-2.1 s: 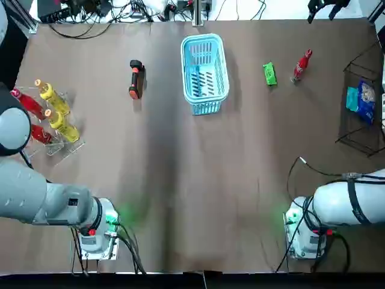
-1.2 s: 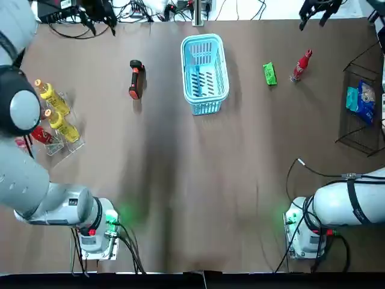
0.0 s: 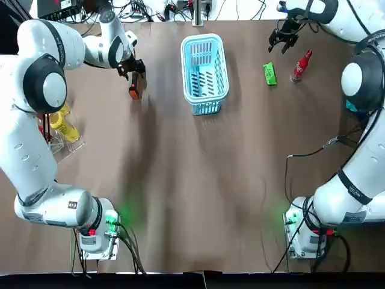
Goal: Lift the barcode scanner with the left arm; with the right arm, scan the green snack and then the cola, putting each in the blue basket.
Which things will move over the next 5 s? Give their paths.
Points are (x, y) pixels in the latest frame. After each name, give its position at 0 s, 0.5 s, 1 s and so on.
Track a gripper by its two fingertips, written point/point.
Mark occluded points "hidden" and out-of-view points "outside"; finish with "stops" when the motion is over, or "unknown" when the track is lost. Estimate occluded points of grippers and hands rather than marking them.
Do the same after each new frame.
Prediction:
black and orange barcode scanner: (136, 79) (136, 79) (136, 79) (136, 79) (135, 79) (133, 72) (134, 58) (145, 38) (165, 28) (174, 29) (178, 32)
green snack packet: (270, 74) (270, 74) (270, 74) (271, 74) (271, 75) (267, 64) (247, 38) (220, 32) (200, 38) (193, 44) (193, 45)
left gripper: (128, 80)/(144, 78) (128, 82)/(143, 80) (128, 84)/(142, 82) (129, 85)/(140, 84) (131, 85)/(137, 84) (131, 79)/(137, 77) (131, 65)/(138, 63) (139, 44)/(148, 41) (159, 34)/(168, 30) (168, 33)/(177, 29) (173, 36)/(181, 33)
right gripper: (269, 52)/(283, 53) (268, 59)/(280, 60) (267, 66)/(277, 67) (269, 70)/(275, 71) (270, 70)/(274, 70) (267, 58)/(270, 59) (249, 32)/(252, 34) (223, 26)/(226, 27) (203, 32)/(207, 33) (196, 37)/(200, 39) (196, 38)/(200, 40)

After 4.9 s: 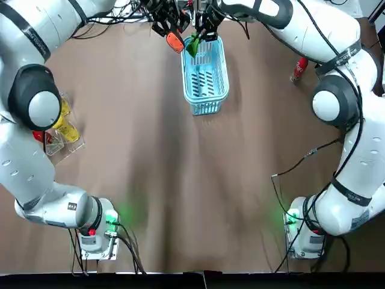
black and orange barcode scanner: (177, 31) (183, 36) (178, 34) (164, 30) (156, 31) (154, 35) (153, 39) (153, 40) stops
green snack packet: (193, 45) (194, 45) (197, 45) (204, 52) (204, 65) (204, 66) (206, 72) (206, 78) stops
left gripper: (172, 36)/(180, 32) (177, 40)/(186, 36) (172, 39)/(181, 35) (159, 35)/(168, 32) (152, 37)/(161, 35) (149, 42)/(158, 40) (148, 45)/(157, 44) (148, 46)/(157, 45) stops
right gripper: (196, 38)/(200, 40) (197, 38)/(200, 40) (199, 38)/(203, 40) (204, 45)/(208, 46) (204, 57)/(208, 58) (205, 58)/(209, 60) (202, 53)/(208, 59) (209, 46)/(217, 52) (243, 37)/(253, 41) (286, 32)/(297, 33) (299, 42)/(311, 43)

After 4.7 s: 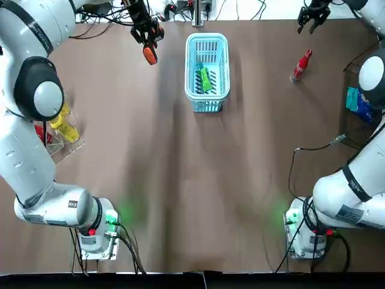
black and orange barcode scanner: (153, 42) (153, 43) (153, 43) (153, 42) (153, 42) (153, 41) (156, 37) (166, 34) (178, 38) (183, 38) (185, 42)
red cola bottle: (301, 66) (301, 66) (301, 66) (301, 66) (296, 62) (289, 58) (270, 54) (238, 47) (222, 41) (212, 43) (208, 43)
left gripper: (148, 48)/(157, 46) (148, 49)/(158, 47) (149, 49)/(158, 47) (149, 48)/(158, 46) (149, 48)/(158, 46) (149, 47)/(158, 45) (152, 43)/(161, 41) (161, 39)/(170, 36) (173, 43)/(182, 40) (178, 44)/(187, 40) (180, 47)/(189, 44)
right gripper: (299, 33)/(311, 34) (299, 51)/(311, 51) (300, 59)/(311, 59) (301, 59)/(311, 59) (297, 54)/(305, 54) (291, 49)/(299, 49) (272, 43)/(280, 43) (242, 35)/(249, 35) (227, 29)/(234, 29) (217, 31)/(224, 31) (214, 32)/(221, 32)

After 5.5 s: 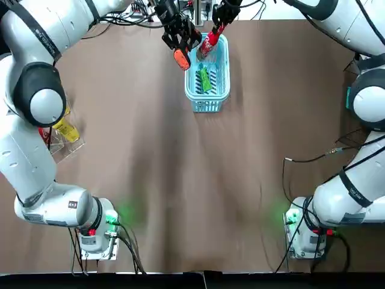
black and orange barcode scanner: (186, 48) (173, 46) (160, 44) (145, 50) (136, 63) (134, 72) (134, 75) (135, 77) stops
red cola bottle: (209, 43) (212, 54) (214, 64) (214, 76) (213, 81) stops
left gripper: (180, 52)/(189, 49) (168, 51)/(177, 48) (155, 49)/(164, 47) (140, 56)/(149, 55) (132, 70)/(139, 68) (130, 78)/(137, 76) (123, 68)/(133, 69) (112, 51)/(126, 54) (102, 34)/(119, 40) (93, 26)/(113, 31) (82, 22)/(104, 26)
right gripper: (214, 32)/(221, 32) (214, 44)/(222, 43) (214, 55)/(222, 55) (211, 68)/(219, 68) (209, 75)/(217, 74) (208, 77)/(218, 76) (210, 71)/(221, 70) (212, 63)/(227, 61) (214, 54)/(232, 52) (257, 23)/(276, 21) (288, 8)/(308, 5)

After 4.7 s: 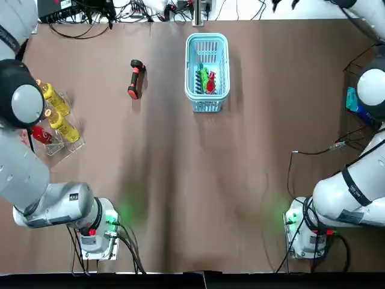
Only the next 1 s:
left gripper: (90, 23)/(111, 29) (79, 22)/(101, 24) (72, 21)/(94, 23)
right gripper: (274, 12)/(293, 9) (295, 6)/(316, 2) (303, 10)/(324, 6)

